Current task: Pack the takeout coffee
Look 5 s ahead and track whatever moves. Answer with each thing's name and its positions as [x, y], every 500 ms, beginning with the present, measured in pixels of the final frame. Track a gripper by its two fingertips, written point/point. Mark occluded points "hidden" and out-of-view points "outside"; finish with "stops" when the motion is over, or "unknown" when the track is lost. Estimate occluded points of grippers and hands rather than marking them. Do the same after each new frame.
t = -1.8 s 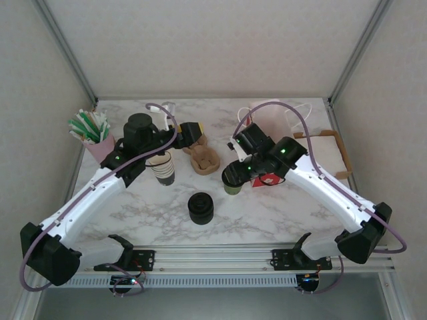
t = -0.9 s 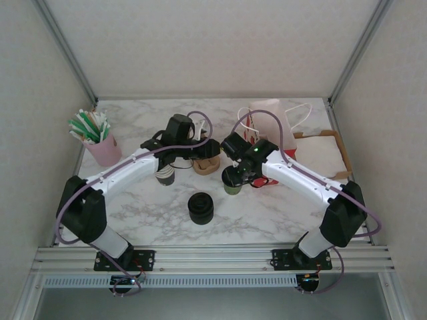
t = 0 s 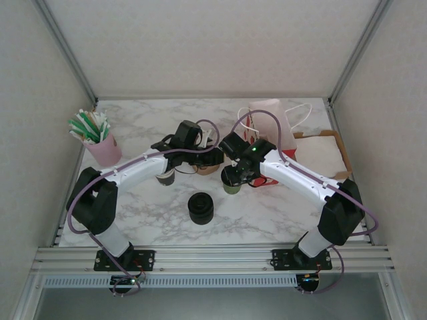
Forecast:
green coffee cup with black lid: [232, 181] [231, 181] [228, 179] [229, 179] [229, 179] [229, 179] [229, 179] [229, 179] [230, 179] [229, 176] [230, 168]
robot's left gripper: [221, 160]/[224, 159] [221, 161]/[224, 160] [221, 161]/[224, 160] [218, 157]/[222, 156] [200, 144]/[209, 141] [194, 142]/[204, 138] stops
robot's right gripper: [235, 180]/[239, 179] [235, 181]/[238, 180] [231, 178]/[235, 178] [227, 175]/[237, 173] [223, 170]/[242, 166] [220, 174]/[240, 168] [221, 174]/[240, 169] [221, 173]/[240, 167] [222, 173]/[238, 167] [222, 173]/[238, 168] [224, 163]/[241, 158]

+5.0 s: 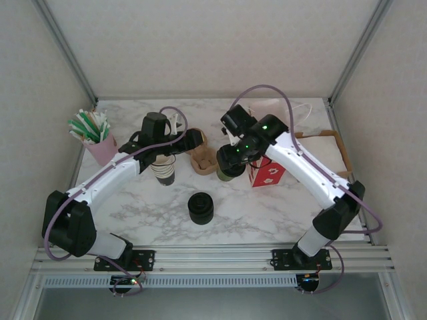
green coffee cup with black lid: [230, 168] [231, 149] [260, 131] [269, 133] [278, 135] [278, 138] [278, 140] [278, 148] [282, 159] [284, 165] [286, 169]
red and white paper bag: [269, 144] [269, 144] [269, 144] [269, 144] [269, 144] [269, 144] [269, 144] [271, 151] [274, 159] [274, 163] [275, 165]
robot's left gripper: [192, 142]/[202, 138] [193, 135]/[203, 130] [197, 123]/[207, 119] [212, 103]/[222, 98] [228, 93]/[237, 90] [238, 102]/[246, 100] [250, 109]/[256, 108] [251, 131]/[257, 130] [259, 131]/[264, 131] [257, 136]/[262, 134] [233, 128]/[240, 126]
robot's right gripper: [224, 163]/[241, 158] [233, 145]/[251, 141] [261, 132]/[280, 129] [279, 126]/[299, 125] [278, 127]/[298, 127] [272, 129]/[290, 128] [272, 131]/[290, 131] [271, 142]/[288, 141] [275, 153]/[293, 152] [278, 163]/[295, 162] [278, 163]/[295, 162]

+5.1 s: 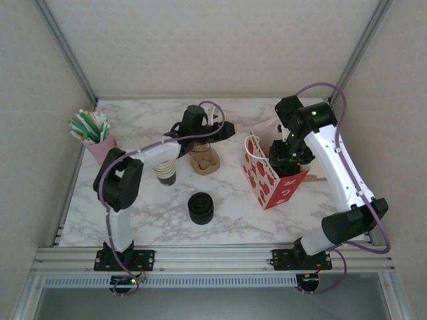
green coffee cup with black lid: [286, 169] [286, 169] [278, 172] [280, 172] [281, 173] [282, 173] [280, 174] stops
robot's left gripper: [229, 132]/[236, 130] [229, 142]/[236, 140] [237, 143]/[244, 141] [243, 139]/[250, 137] [241, 141]/[250, 139] [219, 133]/[232, 131] [209, 126]/[223, 127] [228, 138]/[238, 140] stops
robot's right gripper: [278, 163]/[295, 162] [277, 164]/[295, 163] [270, 167]/[287, 165] [272, 168]/[289, 166] [273, 168]/[290, 167] [274, 167]/[291, 167] [272, 169]/[289, 168] [272, 172]/[289, 171] stops

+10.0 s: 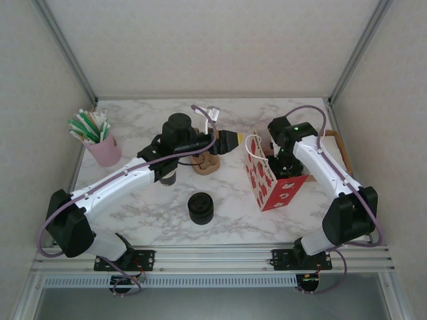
robot's left gripper: [230, 134]/[241, 137] [231, 134]/[241, 137] [231, 135]/[242, 137] [231, 135]/[242, 137] [231, 135]/[242, 137] [232, 135]/[242, 137] [235, 136]/[246, 138] [238, 138]/[249, 140] stops
robot's right gripper: [270, 177]/[286, 177] [269, 178]/[285, 177] [269, 178]/[285, 177] [269, 178]/[285, 177] [269, 178]/[285, 177] [268, 178]/[287, 177] [268, 177]/[289, 176] [268, 176]/[290, 175] [267, 175]/[291, 174] [267, 174]/[292, 174] [270, 169]/[295, 168]

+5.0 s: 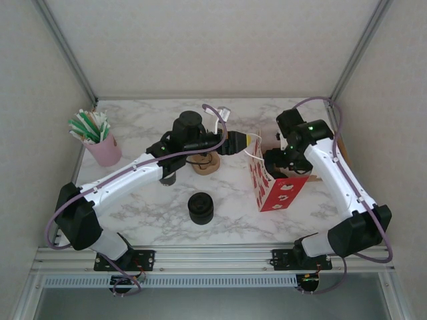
robot's left gripper: [239, 136]/[250, 139] [239, 135]/[250, 138] [236, 131]/[248, 135] [231, 125]/[244, 130] [222, 123]/[238, 130] [220, 121]/[237, 129] [235, 113]/[253, 121] [236, 116]/[254, 123] [223, 127]/[241, 133] [221, 136]/[236, 140] [224, 141]/[238, 143]
robot's right gripper: [270, 169]/[295, 168] [273, 162]/[298, 162] [278, 157]/[302, 158] [281, 150]/[305, 151] [279, 150]/[303, 149] [274, 148]/[299, 147] [295, 148]/[324, 147] [314, 149]/[343, 155] [337, 156]/[353, 164] [327, 177]/[337, 188] [310, 173]/[317, 185]

